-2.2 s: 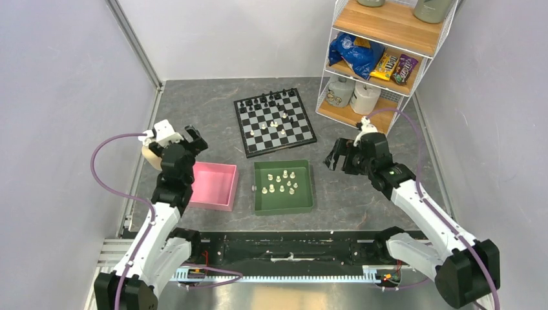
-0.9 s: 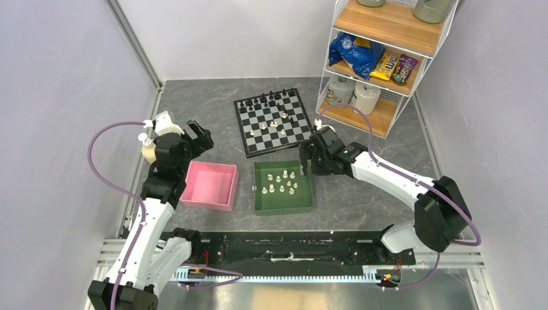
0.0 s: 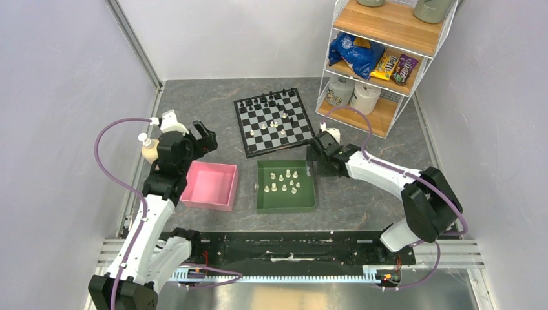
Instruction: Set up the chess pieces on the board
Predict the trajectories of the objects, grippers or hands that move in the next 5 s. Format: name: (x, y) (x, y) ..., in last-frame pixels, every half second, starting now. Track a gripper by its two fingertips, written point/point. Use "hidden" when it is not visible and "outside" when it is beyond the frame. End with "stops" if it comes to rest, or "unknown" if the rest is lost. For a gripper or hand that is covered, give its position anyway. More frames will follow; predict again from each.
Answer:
green tray: (286, 186) (304, 180) (323, 174) (336, 170) (340, 170) (340, 170) (341, 170) (342, 170) (353, 169) stops
pink tray: (209, 186) (209, 186) (209, 186) (209, 186) (209, 186) (205, 186) (197, 187) stops
robot's left gripper: (192, 142)/(214, 133) (197, 142)/(219, 134) (212, 142)/(233, 138) (240, 148)/(260, 149) (254, 168)/(272, 168) (236, 168)/(256, 166) (222, 168)/(243, 163) (226, 166)/(247, 163) (230, 163)/(252, 160) (232, 153)/(251, 148) (240, 150)/(255, 145)
robot's right gripper: (313, 172)/(335, 171) (335, 165)/(358, 168) (351, 161)/(374, 167) (368, 159)/(390, 169) (350, 141)/(369, 149) (291, 163)/(309, 165) (280, 167)/(298, 168) (291, 165)/(310, 165) (303, 160)/(322, 161) (302, 137)/(321, 142) (300, 132)/(316, 135)

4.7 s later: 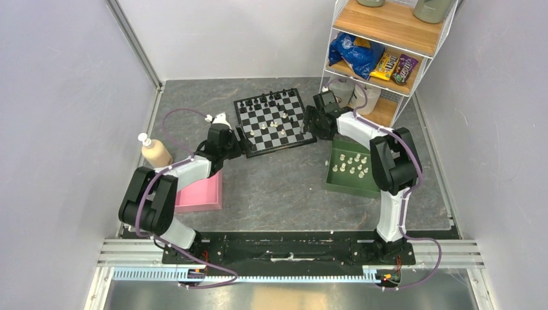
pink tray: (196, 188) (196, 188) (196, 188) (194, 189) (189, 192) (187, 193) stops
chessboard: (275, 122) (275, 122) (273, 122) (270, 134) (269, 146) (266, 157) (267, 163) (267, 166) stops
black pawn: (284, 110) (284, 110) (283, 110) (281, 123) (281, 137) (278, 147) (281, 155) stops
black pawn: (278, 106) (278, 106) (277, 106) (274, 118) (275, 131) (272, 140) (275, 147) (274, 149) stops
black pawn: (291, 120) (291, 120) (290, 120) (287, 132) (286, 146) (283, 156) (286, 165) stops
white pawn: (252, 133) (252, 133) (250, 133) (245, 144) (242, 156) (237, 167) (240, 172) (240, 175) (240, 179) stops
white pawn: (263, 126) (263, 126) (261, 126) (258, 137) (254, 149) (250, 161) (253, 168) (253, 170) stops
robot's left gripper: (236, 149)/(252, 144) (243, 150)/(254, 146) (244, 149)/(251, 147) (238, 160)/(244, 157) (233, 173)/(238, 171) (228, 185)/(233, 182) (228, 191)/(233, 188) (229, 194)/(234, 191) (230, 199)/(239, 195) (229, 199)/(240, 194) (223, 170)/(242, 163)
robot's right gripper: (302, 133)/(319, 137) (299, 132)/(316, 135) (300, 134)/(313, 137) (296, 147)/(309, 149) (292, 167)/(306, 168) (289, 178)/(303, 178) (291, 189)/(305, 189) (292, 192)/(307, 192) (292, 192)/(309, 189) (284, 179)/(301, 177) (280, 163)/(291, 163)

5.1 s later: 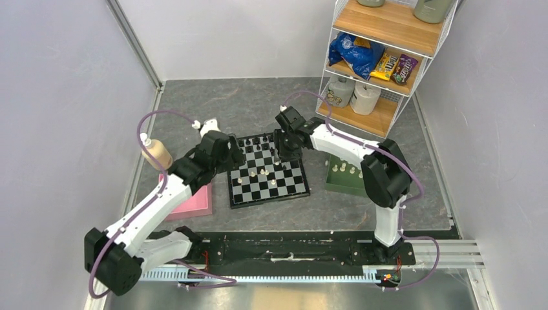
black pawn: (279, 157) (279, 157) (279, 157) (279, 157) (279, 150) (282, 144) stops
robot's left gripper: (222, 162)/(243, 156) (218, 153)/(237, 147) stops
robot's right gripper: (276, 160)/(286, 160) (277, 156)/(283, 156) (277, 155)/(280, 155) (278, 155)/(280, 155) (278, 152)/(278, 152) (283, 143)/(283, 143) (282, 141)/(282, 141) (280, 141)/(285, 141) (271, 140)/(276, 140) (269, 147)/(274, 147) (269, 147)/(273, 147)

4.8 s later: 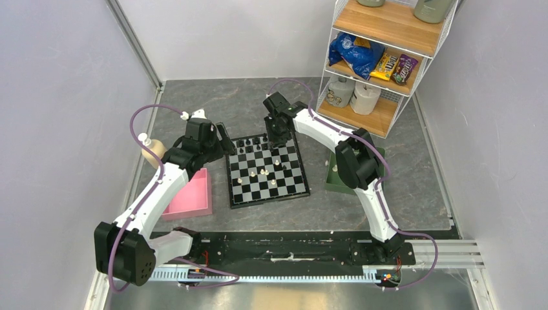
black pawn: (284, 167) (284, 167) (284, 167) (284, 167) (284, 167) (284, 167) (284, 167) (284, 166) (288, 145) stops
robot's right gripper: (269, 147)/(273, 146) (271, 148)/(273, 148) (273, 143)/(273, 143) (273, 144)/(275, 143) (275, 145)/(279, 145) (284, 164)/(291, 164) (281, 167)/(286, 167) (282, 166)/(284, 166) (287, 146)/(287, 146) (290, 144)/(291, 144) (290, 141)/(291, 141)

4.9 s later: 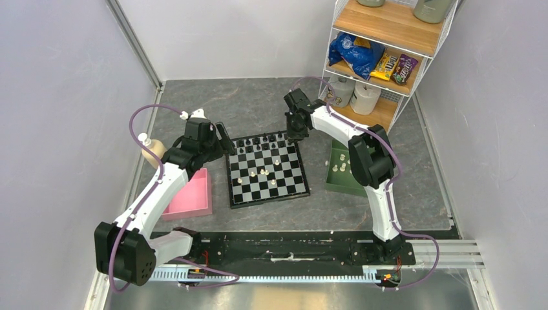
robot's left gripper: (215, 152)/(233, 145) (215, 152)/(233, 145) (214, 152)/(233, 144) (193, 154)/(212, 143) (182, 159)/(199, 145) stops
robot's right gripper: (290, 141)/(291, 141) (288, 140)/(295, 140) (283, 143)/(293, 142) (248, 174)/(255, 172) (237, 178)/(243, 175) (237, 179)/(241, 177) (239, 180)/(241, 179) (239, 181)/(240, 181) (238, 188)/(239, 188) stops

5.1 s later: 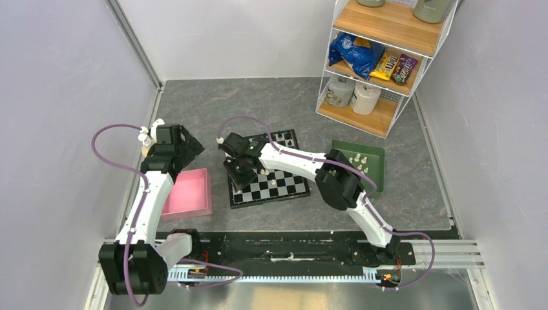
white pawn: hidden hidden hidden (253, 173) (253, 173) (250, 178) (247, 184) stops
robot's right gripper: (236, 190)/(239, 189) (236, 189)/(238, 188) (235, 189)/(238, 187) (240, 170)/(245, 168) (247, 170)/(253, 168) (251, 174)/(253, 173) (248, 182)/(249, 182) (247, 186)/(248, 186) (246, 187)/(247, 187) (243, 189)/(250, 185) (263, 168)/(272, 165)

